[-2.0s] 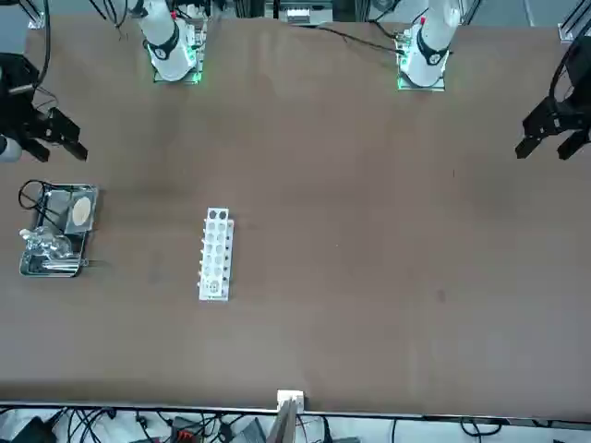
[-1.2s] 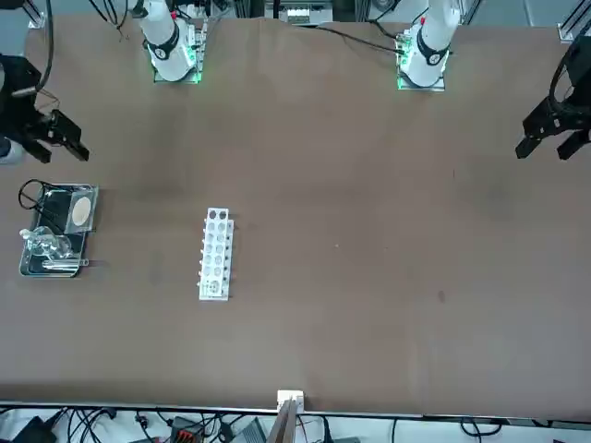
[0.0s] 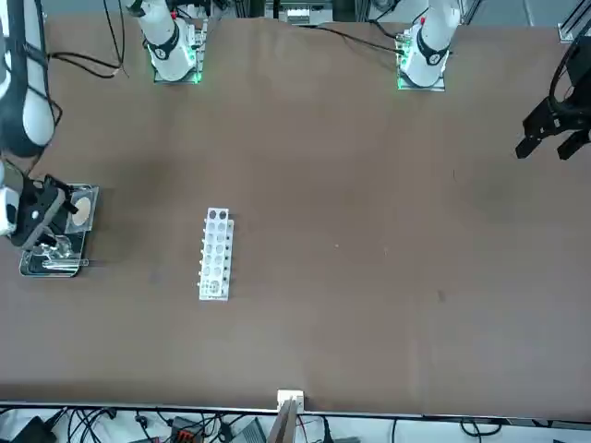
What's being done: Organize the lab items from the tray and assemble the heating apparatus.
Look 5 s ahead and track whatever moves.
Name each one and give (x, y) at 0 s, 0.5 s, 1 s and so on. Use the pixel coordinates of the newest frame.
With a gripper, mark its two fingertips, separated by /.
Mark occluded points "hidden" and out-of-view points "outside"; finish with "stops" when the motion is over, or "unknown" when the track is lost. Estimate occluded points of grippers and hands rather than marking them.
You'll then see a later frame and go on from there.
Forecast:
left gripper: (54, 244)/(76, 211) (73, 258)/(87, 224) (78, 270)/(90, 239) (80, 274)/(91, 244) (83, 278)/(92, 250) (84, 276)/(92, 250) (86, 275)/(93, 252) (87, 271)/(92, 255) (88, 269)/(91, 258) (85, 275)/(88, 264) (80, 285)/(83, 272)

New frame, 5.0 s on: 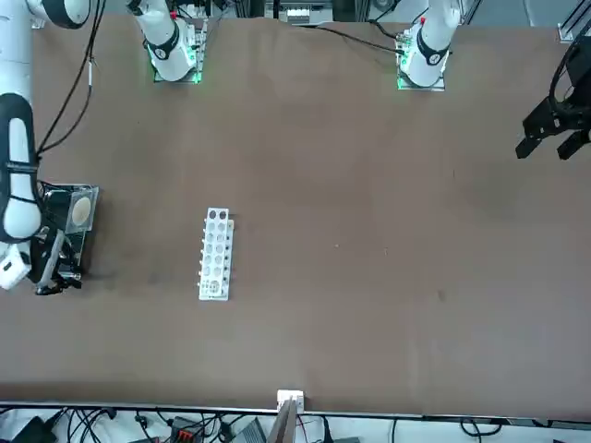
clear glass test tube: (59, 271) (61, 280) (90, 285) (125, 284) (164, 278) (195, 280) (203, 281) stops
left gripper: (80, 285)/(83, 272) (78, 292)/(82, 276) (104, 295)/(109, 280) (135, 296)/(139, 279) (165, 282)/(168, 265) (193, 282)/(196, 265) stops

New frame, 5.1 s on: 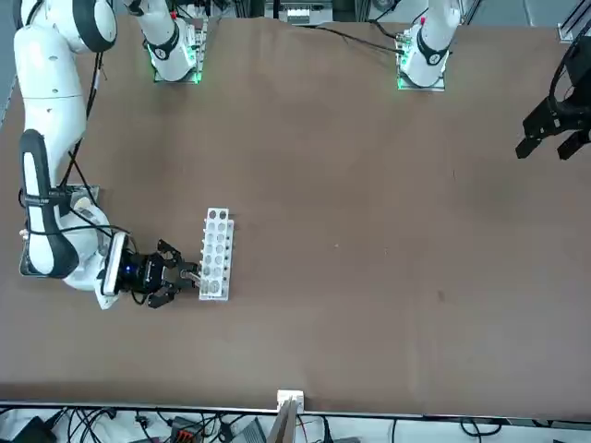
clear glass test tube: (199, 281) (202, 280) (202, 278) (202, 278) (203, 280) (203, 281) (206, 282) (209, 284) stops
left gripper: (196, 283)/(199, 268) (199, 282)/(201, 267) (200, 280)/(202, 264) (200, 279)/(202, 262) (201, 280)/(203, 264) (201, 282)/(203, 267) (203, 284)/(206, 266) (201, 291)/(205, 261) (190, 300)/(196, 260) (160, 305)/(167, 263) (113, 299)/(121, 259)

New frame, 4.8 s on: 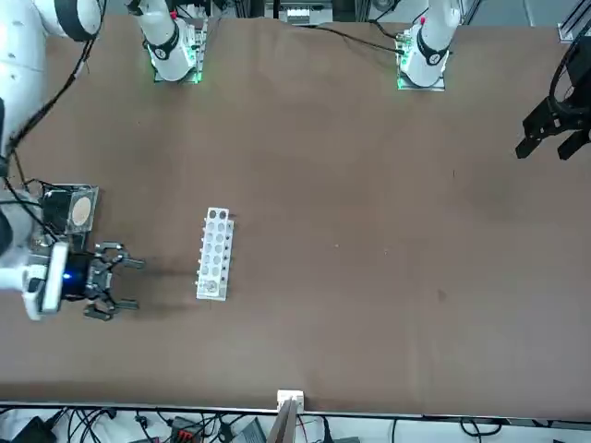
left gripper: (139, 305)/(145, 264) (87, 293)/(97, 254) (34, 268)/(52, 239) (5, 262)/(27, 239) (7, 256)/(25, 237) (16, 247)/(30, 234) (26, 237)/(34, 231) (30, 236)/(37, 231) (33, 235)/(39, 232) stops

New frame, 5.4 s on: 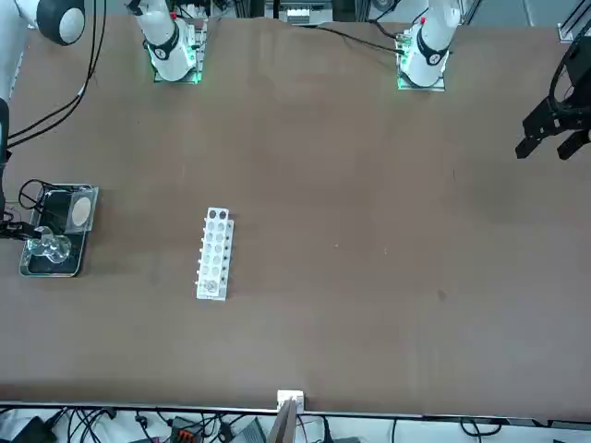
glass alcohol lamp: (48, 244) (47, 249) (45, 254) (73, 252) (122, 245) (148, 239) (151, 236) stops
left gripper: (35, 237)/(42, 234) (37, 243)/(43, 240) (38, 250)/(45, 246) (66, 247)/(72, 244) (118, 241)/(123, 236) (145, 235)/(151, 231) (149, 232)/(155, 228) (150, 231)/(156, 228) (151, 231)/(157, 227) (149, 234)/(159, 228) (144, 236)/(158, 231)

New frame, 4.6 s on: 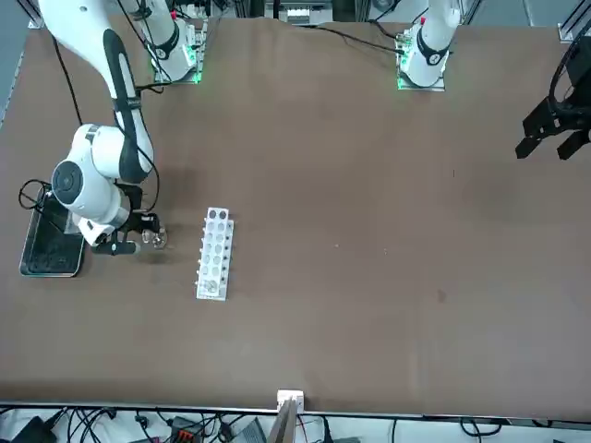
left gripper: (148, 234)/(160, 228) (143, 236)/(157, 232) (101, 233)/(117, 227) (55, 225)/(76, 217) (26, 213)/(46, 208) (18, 206)/(36, 203) (17, 204)/(32, 200) (20, 206)/(29, 201) (27, 207)/(30, 192) (31, 207)/(32, 188) (35, 207)/(34, 190)

